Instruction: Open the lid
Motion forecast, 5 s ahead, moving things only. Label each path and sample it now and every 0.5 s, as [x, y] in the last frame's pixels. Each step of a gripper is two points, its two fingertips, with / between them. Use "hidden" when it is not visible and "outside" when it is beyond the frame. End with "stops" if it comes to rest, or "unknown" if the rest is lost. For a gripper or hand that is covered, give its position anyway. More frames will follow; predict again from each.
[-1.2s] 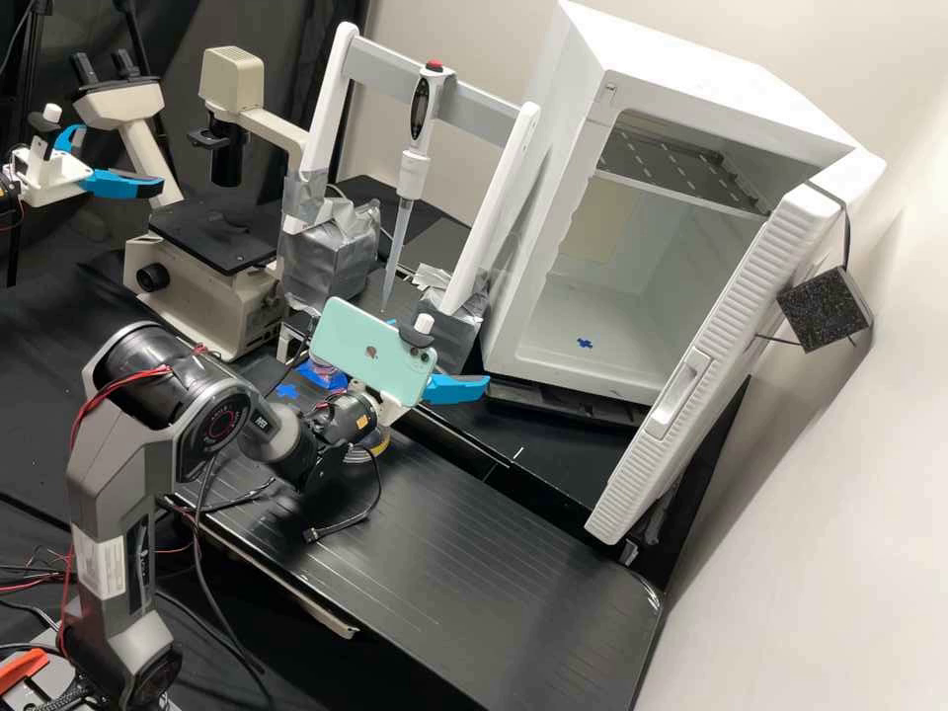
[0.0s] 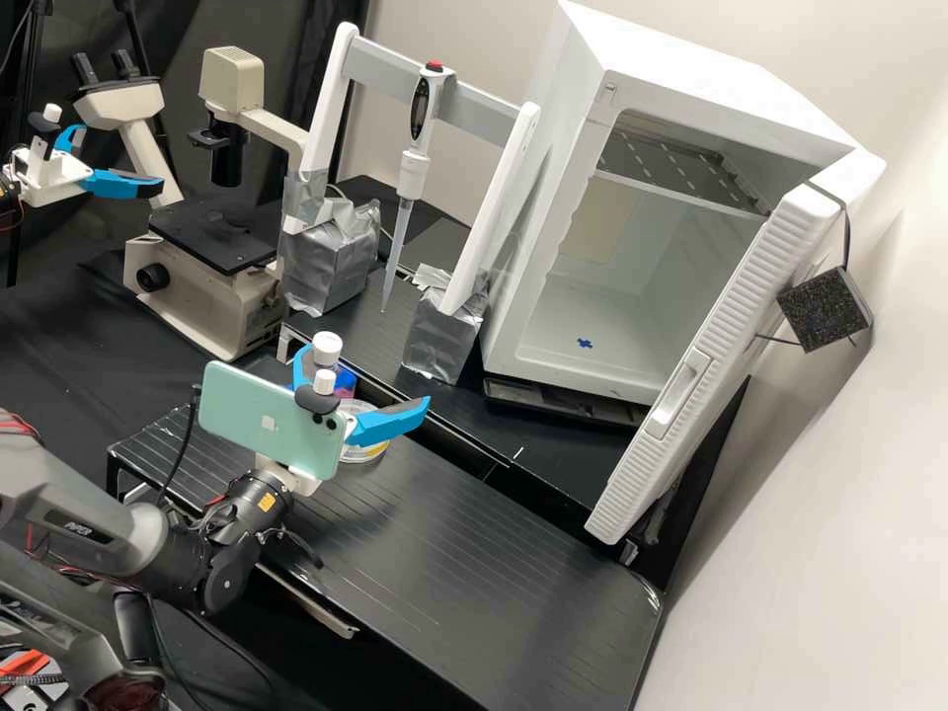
clear petri dish lid: [360, 424] [360, 424] [360, 424] [360, 424] [360, 424] [360, 424] [360, 412] [383, 414] [432, 458] [445, 476] [446, 478]
robot's right gripper: [418, 404]/[336, 364] [409, 429]/[327, 393] [405, 437]/[323, 399] [401, 437]/[345, 408] [405, 440]/[350, 409] [404, 438]/[349, 407] [403, 425]/[346, 396] [423, 430]/[368, 395] [476, 500]/[432, 448] [493, 517]/[430, 447] [494, 518]/[431, 448]

